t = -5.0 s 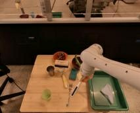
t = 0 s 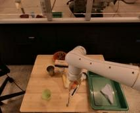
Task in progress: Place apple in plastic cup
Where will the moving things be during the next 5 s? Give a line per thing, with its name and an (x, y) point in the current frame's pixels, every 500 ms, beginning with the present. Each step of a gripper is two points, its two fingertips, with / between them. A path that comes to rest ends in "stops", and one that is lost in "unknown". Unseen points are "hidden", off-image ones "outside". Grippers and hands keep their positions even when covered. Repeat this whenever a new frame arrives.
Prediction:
red apple: (74, 85) (73, 86) (71, 87) (70, 88) (68, 89) (67, 90) (65, 91) (64, 92) (63, 93) (61, 94) (60, 95)
robot's right gripper: (74, 87)/(73, 87) (73, 89)/(72, 90) (72, 91)/(71, 92) (70, 93)/(69, 94) (68, 95)/(66, 95) (67, 96)/(66, 97) (66, 97)/(65, 98) (63, 98)/(62, 98) (61, 98)/(60, 99) (62, 98)/(60, 99) (60, 98)/(58, 98)

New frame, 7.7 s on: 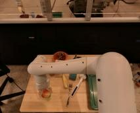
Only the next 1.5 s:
robot's right gripper: (46, 96)/(44, 97) (50, 94)/(39, 99) (52, 92)/(35, 100) (52, 91)/(35, 99)

